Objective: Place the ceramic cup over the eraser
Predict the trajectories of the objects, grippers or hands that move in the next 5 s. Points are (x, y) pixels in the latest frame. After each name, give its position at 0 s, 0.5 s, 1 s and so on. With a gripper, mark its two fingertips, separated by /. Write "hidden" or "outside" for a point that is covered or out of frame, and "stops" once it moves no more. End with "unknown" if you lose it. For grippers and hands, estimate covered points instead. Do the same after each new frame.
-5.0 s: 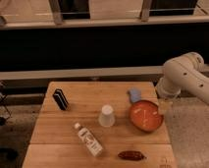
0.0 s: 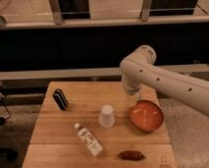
robot's right gripper: (132, 113)/(122, 91) (127, 114)/(116, 92) (122, 114)/(111, 93) (120, 116)/(107, 95) (116, 118)/(103, 98) (114, 120)/(101, 100) (113, 122)/(99, 103) (112, 125)/(98, 106) (112, 126)/(97, 108) stops

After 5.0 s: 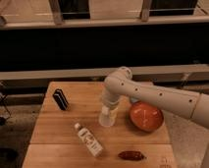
white ceramic cup: (107, 116) (104, 113) (101, 110) (99, 107) (96, 104) (93, 101) (90, 98) (88, 95) (85, 92) (82, 89) (79, 86)
robot's right gripper: (111, 127)/(97, 109) (111, 128)/(96, 111) (110, 127)/(99, 115) (106, 123)/(103, 121) (105, 120)/(104, 119) (105, 115)/(104, 114) (102, 107)/(101, 106) (96, 102)/(94, 101) (90, 98)/(89, 97) (83, 94)/(82, 94) (76, 92)/(75, 91)

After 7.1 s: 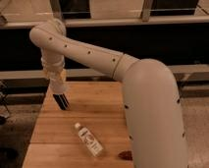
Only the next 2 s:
white ceramic cup: (58, 84) (53, 86) (55, 89) (57, 91) (59, 93)
robot's right gripper: (55, 89)/(53, 88) (50, 91)/(48, 91) (52, 94)/(50, 94) (53, 96)/(52, 96) (60, 98)/(47, 98)

